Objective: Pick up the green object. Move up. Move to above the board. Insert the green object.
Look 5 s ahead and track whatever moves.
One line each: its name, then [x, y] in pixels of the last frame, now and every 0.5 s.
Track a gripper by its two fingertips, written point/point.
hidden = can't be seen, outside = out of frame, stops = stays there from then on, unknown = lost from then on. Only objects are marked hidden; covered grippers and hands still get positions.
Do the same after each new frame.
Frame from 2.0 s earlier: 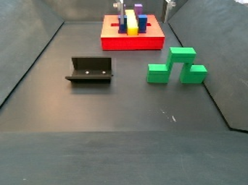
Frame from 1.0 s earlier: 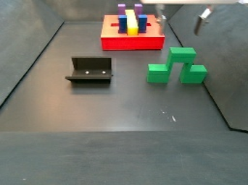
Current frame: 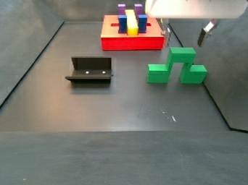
green arch-shaped block: [177, 66] [175, 66] [175, 66] [175, 66] [175, 66] [176, 66] [175, 65] [177, 56] [180, 43] hidden hidden
gripper: [165, 45]/[197, 46] [161, 52]/[193, 52] [160, 57]/[190, 57] [160, 60]/[190, 60] [168, 60]/[182, 60] [169, 60]/[183, 60] [167, 59]/[181, 60] [170, 51]/[184, 51] [181, 11]/[198, 11] outside outside

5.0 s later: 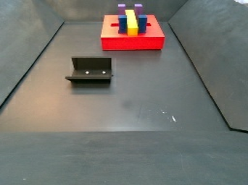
green arch-shaped block: hidden hidden hidden hidden [130, 5] [131, 5] [131, 7] [131, 10] [131, 13] [131, 16] [131, 19]
gripper: outside outside outside outside outside outside outside/[135, 0] [125, 4]/[134, 4] [125, 7]/[134, 7] [126, 8]/[136, 8] [126, 12]/[135, 12]

